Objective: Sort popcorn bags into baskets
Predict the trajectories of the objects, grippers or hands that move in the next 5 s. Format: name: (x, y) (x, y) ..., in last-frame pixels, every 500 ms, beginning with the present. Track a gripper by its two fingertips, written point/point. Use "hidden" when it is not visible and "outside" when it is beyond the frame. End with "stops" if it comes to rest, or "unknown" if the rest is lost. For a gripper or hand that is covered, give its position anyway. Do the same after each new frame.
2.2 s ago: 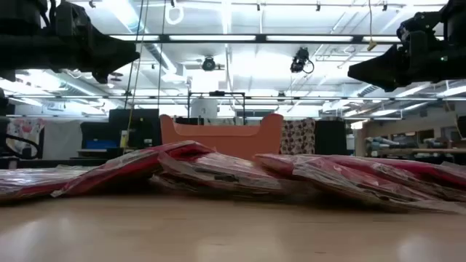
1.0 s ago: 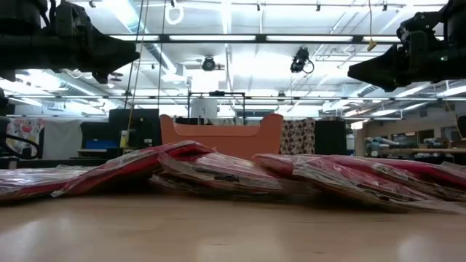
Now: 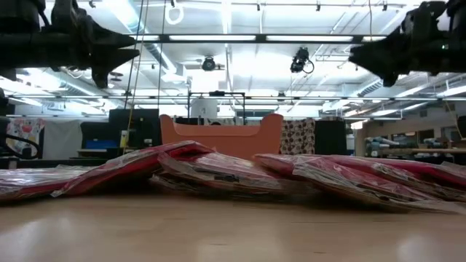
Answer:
red popcorn bag: (135, 167) (135, 167) (135, 167) (135, 167) (135, 167) (134, 168) (136, 164) (167, 121) (216, 84) (228, 108) (234, 123)
robot's left gripper: (139, 52)/(136, 41) (132, 37)/(123, 20) (128, 70)/(114, 54) (153, 103)/(125, 92) (151, 119)/(126, 127) (143, 153)/(116, 186) (131, 169)/(120, 187) (180, 70)/(180, 70) (215, 37)/(215, 37) (238, 77)/(238, 77) (210, 111)/(210, 111)
robot's right gripper: (350, 49)/(348, 56) (349, 41)/(347, 53) (348, 35)/(343, 48) outside/(361, 11) (351, 27)/(345, 39) (351, 27)/(345, 38) (351, 28)/(345, 39) (351, 30)/(345, 41) (355, 30)/(347, 44) (355, 30)/(347, 44) (355, 34)/(347, 48)

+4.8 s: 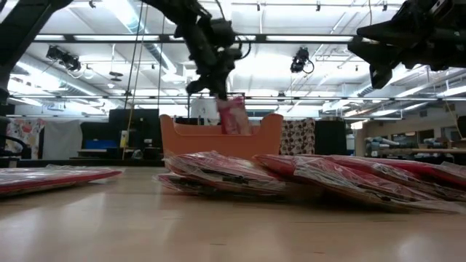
red popcorn bag: (224, 171) (224, 171) (224, 171) (224, 171) (225, 171) (232, 163) (239, 110) (225, 97) (208, 122) hidden hidden
red popcorn bag: (331, 177) (331, 177) (331, 177) (331, 177) (332, 176) (335, 175) (337, 183) stops
robot's left gripper: (227, 102)/(227, 102) (200, 114)/(204, 113) (221, 94)/(217, 92) (224, 121)/(197, 128) (235, 143)/(202, 158) (228, 170)/(214, 175) (211, 118)/(211, 118) (208, 92)/(208, 92) (210, 125)/(210, 125) (228, 118)/(218, 122) (184, 161)/(157, 166)
robot's right gripper: (355, 34)/(346, 48) (355, 35)/(347, 49) (355, 39)/(347, 52) (355, 41)/(347, 54) (354, 42)/(346, 55) (354, 42)/(346, 55) (352, 43)/(345, 56) (351, 46)/(344, 58) stops

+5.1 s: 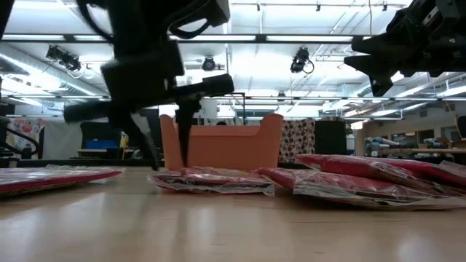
red popcorn bag: (213, 180) (217, 178) (224, 141) hidden hidden hidden hidden hidden hidden hidden hidden
red popcorn bag: (46, 179) (46, 179) (46, 179) (46, 179) (46, 179) (46, 179) (46, 179) (46, 179) (46, 179) (44, 180) (62, 150)
robot's left gripper: (191, 166)/(165, 173) (205, 176)/(182, 186) (194, 159)/(192, 160) (215, 75)/(215, 74) (215, 119)/(215, 120) (220, 113)/(221, 112) (161, 113)/(175, 113) (65, 144)/(81, 155) (67, 161)/(84, 174) (28, 184)/(38, 202) (17, 192)/(17, 193)
robot's right gripper: (350, 48)/(343, 61) (350, 47)/(343, 60) (352, 46)/(344, 59) (352, 46)/(344, 59) (352, 47)/(344, 60) (351, 48)/(344, 61) (345, 43)/(340, 54) (348, 30)/(342, 38) (344, 37)/(340, 43) stops

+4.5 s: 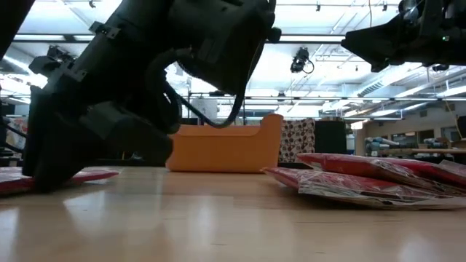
red popcorn bag: (44, 180) (62, 150) (100, 121) (199, 100) (224, 113) (222, 132) hidden hidden hidden hidden hidden
red popcorn bag: (379, 190) (379, 190) (379, 190) (379, 190) (379, 190) (379, 190) (379, 190) (379, 190) (381, 190) (389, 191) (393, 192)
red popcorn bag: (343, 184) (343, 184) (343, 184) (343, 184) (343, 184) (343, 184) (343, 184) (343, 184) (344, 184) (352, 184) (359, 183)
robot's left gripper: (28, 184)/(38, 202) (17, 192)/(17, 193) (116, 103)/(116, 103) (203, 90)/(203, 90) (221, 99)/(221, 99) (219, 126)/(219, 126) (206, 139)/(197, 141) (205, 141)/(195, 141) (242, 122)/(233, 126) (291, 133)/(274, 142) (293, 169)/(268, 186)
robot's right gripper: (344, 37)/(340, 43) (344, 37)/(340, 43) (344, 38)/(340, 44) (342, 38)/(340, 45) (342, 47)/(339, 55) (349, 45)/(342, 57) (358, 45)/(348, 59) (361, 40)/(350, 54) (360, 40)/(350, 54) (361, 45)/(350, 58) (357, 48)/(348, 60)

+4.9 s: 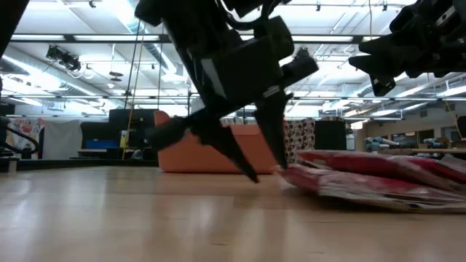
red popcorn bag: (395, 192) (386, 191) (378, 190) (350, 178) (292, 149) (234, 119) hidden hidden hidden hidden hidden
red popcorn bag: (390, 168) (391, 168) (392, 168) (395, 168) (400, 168) (404, 168) stops
red popcorn bag: (358, 183) (363, 184) (367, 184) (372, 184) (376, 184) (381, 184) stops
robot's left gripper: (288, 167)/(263, 183) (301, 158)/(279, 177) (322, 160)/(295, 182) (308, 176)/(295, 186) (259, 141)/(259, 141) (212, 84)/(211, 84) (204, 114)/(204, 115) (251, 103)/(252, 104) (248, 111)/(247, 111) (241, 69)/(242, 69) (228, 45)/(229, 44)
robot's right gripper: (357, 48)/(348, 60) (357, 48)/(348, 61) (357, 49)/(348, 62) (357, 49)/(348, 62) (357, 49)/(348, 62) (355, 49)/(347, 62) (354, 50)/(346, 62) (349, 73)/(343, 83) (354, 83)/(346, 90) (346, 92)/(341, 98) (337, 105)/(338, 108)

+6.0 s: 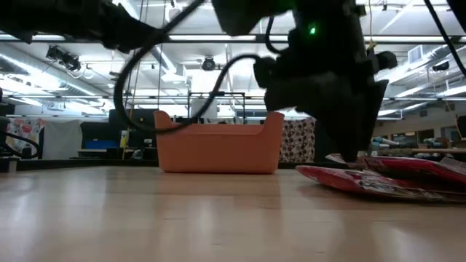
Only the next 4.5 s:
red popcorn bag: (408, 170) (406, 156) (404, 142) (291, 100) (221, 85) (218, 113) (215, 130) stops
red popcorn bag: (383, 184) (379, 184) (376, 184) (373, 185) stops
robot's left gripper: (168, 36)/(167, 34) (163, 46)/(162, 44) (136, 23)/(132, 19) (129, 30)/(125, 25) (122, 21)/(117, 13) (108, 10)/(103, 4) (107, 12)/(102, 6) stops
robot's right gripper: (353, 158)/(365, 148) (374, 172)/(380, 162) (366, 132)/(366, 132) (246, 68)/(246, 68) (210, 79)/(210, 79) (205, 114)/(205, 113) (206, 97)/(206, 85) (208, 94)/(220, 90) (272, 138)/(290, 133) (308, 166)/(326, 158)

